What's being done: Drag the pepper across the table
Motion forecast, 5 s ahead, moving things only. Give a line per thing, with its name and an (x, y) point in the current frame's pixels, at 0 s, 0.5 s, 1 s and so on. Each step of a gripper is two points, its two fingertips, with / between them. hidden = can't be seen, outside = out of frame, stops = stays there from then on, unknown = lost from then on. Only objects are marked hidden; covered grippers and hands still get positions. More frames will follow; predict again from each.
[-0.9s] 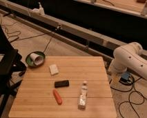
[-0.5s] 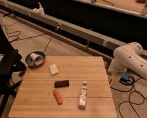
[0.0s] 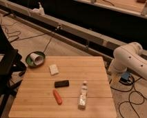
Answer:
robot's right gripper: (113, 84)/(110, 70) (113, 84)/(110, 70) (113, 84)/(110, 70) (113, 84)/(110, 70) (104, 84)/(99, 70) (88, 86)/(80, 73) (70, 93)/(58, 81) (61, 104)/(46, 94) (61, 104)/(46, 94) (62, 102)/(47, 94) (58, 99)/(44, 94)

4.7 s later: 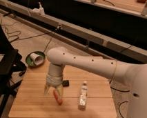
robot's right gripper: (60, 101)/(44, 95) (59, 98)/(45, 93) (62, 98)/(49, 93) (64, 99)/(51, 94) (64, 99)/(51, 94) (62, 99)/(49, 95) (61, 101)/(49, 97) (58, 98)/(53, 97) (56, 97)/(55, 97) (56, 98)/(55, 98) (58, 100)/(57, 99)

